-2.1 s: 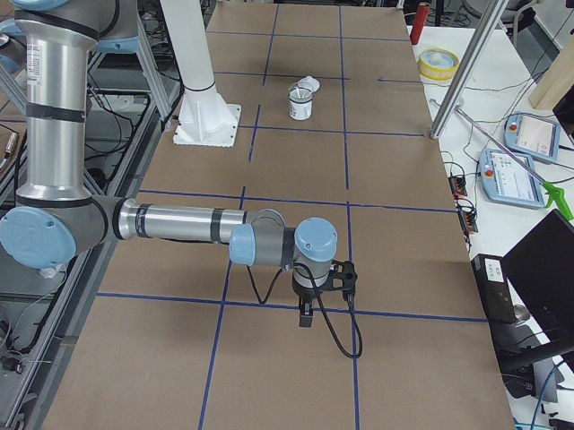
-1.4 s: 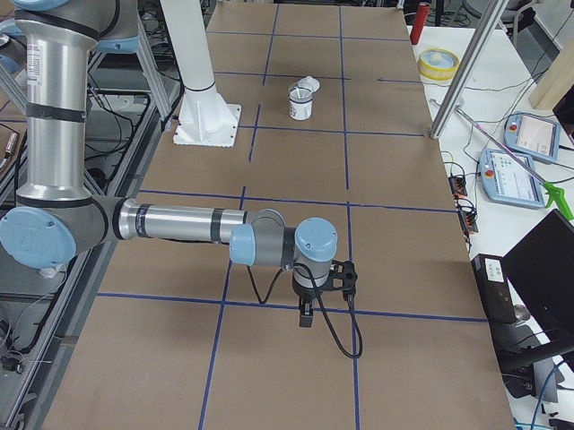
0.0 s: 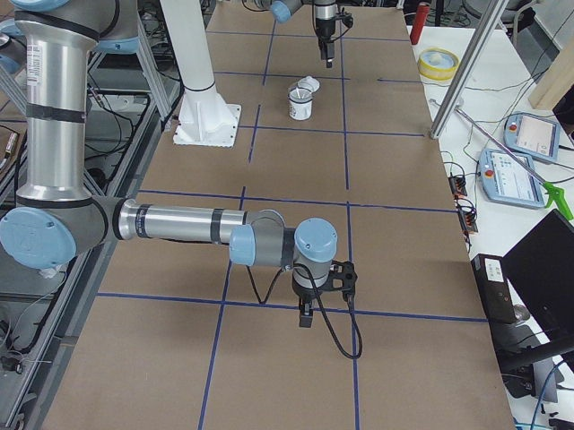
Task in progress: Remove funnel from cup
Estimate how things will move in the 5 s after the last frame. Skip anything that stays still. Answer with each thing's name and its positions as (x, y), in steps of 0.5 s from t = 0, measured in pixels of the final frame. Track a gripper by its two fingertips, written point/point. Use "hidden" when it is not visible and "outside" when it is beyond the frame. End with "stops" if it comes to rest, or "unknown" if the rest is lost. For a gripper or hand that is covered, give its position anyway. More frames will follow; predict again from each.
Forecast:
clear glass funnel: (300, 94) (300, 94) (300, 94) (300, 94) (300, 94) (299, 93) (298, 90) (309, 83) (331, 75) (352, 66) (366, 65)
robot's left gripper: (321, 64)/(326, 71) (307, 91)/(313, 102) (301, 99)/(307, 111) (300, 99)/(303, 106) (300, 99)/(303, 106) (301, 100)/(303, 106) (301, 101)/(302, 101) (303, 82)/(304, 82) (334, 60)/(335, 61) (372, 56)/(373, 55) (384, 72)/(385, 72)

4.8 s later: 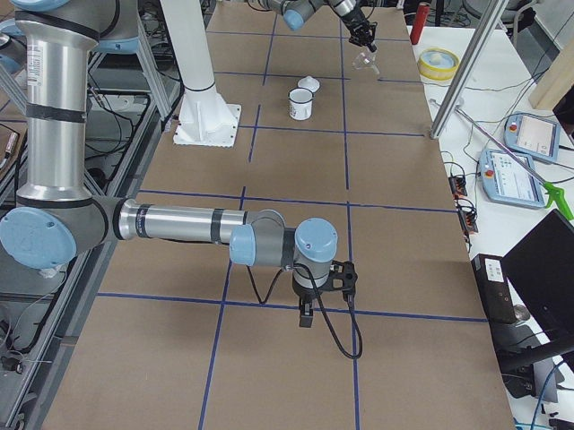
clear glass funnel: (365, 61) (368, 70) (371, 79) (375, 89) stops
robot's left gripper: (383, 66)/(383, 66) (380, 80)/(381, 79) (377, 84)/(378, 83) (374, 83)/(382, 78) (354, 74)/(365, 73) (332, 59)/(336, 68) (320, 61)/(321, 72) (313, 70)/(313, 80) (309, 75)/(309, 85) (308, 79)/(308, 87) (308, 81)/(308, 87)

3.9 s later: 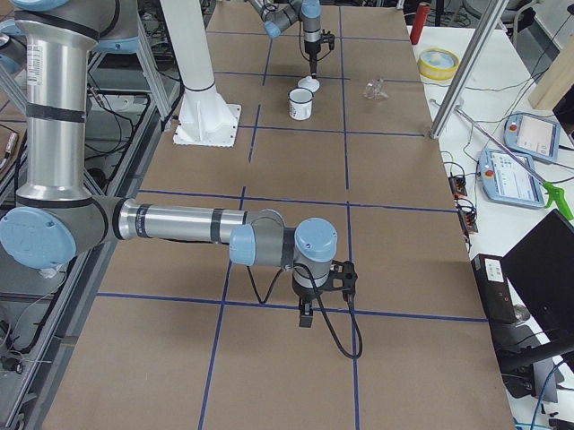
white lid with knob: (309, 84) (309, 84) (309, 84) (307, 82) (305, 76) (303, 80) (301, 90) stops
robot's left gripper: (309, 75)/(309, 85) (308, 78)/(308, 87) (308, 81)/(308, 87) (308, 81)/(308, 85) (304, 71)/(305, 75) (304, 78)/(306, 82) (299, 88)/(302, 92) stops

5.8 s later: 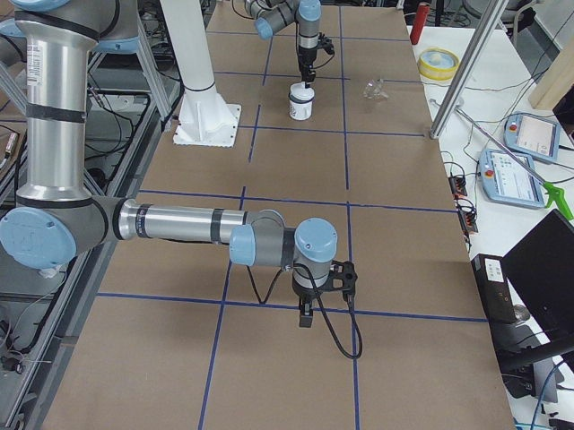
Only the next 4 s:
robot's left gripper: (302, 87)/(305, 91) (302, 87)/(305, 91) (301, 86)/(305, 92) (302, 74)/(308, 84) (328, 31)/(328, 40) outside outside stops

